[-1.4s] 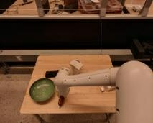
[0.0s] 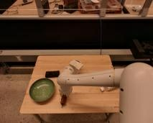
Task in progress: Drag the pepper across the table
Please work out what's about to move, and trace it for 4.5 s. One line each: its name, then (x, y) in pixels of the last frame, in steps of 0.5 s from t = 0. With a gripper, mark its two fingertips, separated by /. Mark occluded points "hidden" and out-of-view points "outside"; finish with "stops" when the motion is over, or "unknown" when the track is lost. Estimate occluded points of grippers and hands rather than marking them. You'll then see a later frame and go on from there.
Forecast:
dark red pepper: (64, 101) (64, 101) (64, 101) (66, 101) (70, 101) (75, 100) (79, 101) (83, 101) (87, 102) (91, 102)
robot's right gripper: (68, 98)/(60, 95) (68, 98)/(60, 96) (68, 98)/(60, 96) (67, 97)/(65, 96) (70, 96)/(69, 96) (74, 95)/(73, 95) (78, 96)/(77, 95) (82, 97)/(81, 96) (86, 97)/(85, 97) (91, 97)/(90, 97)

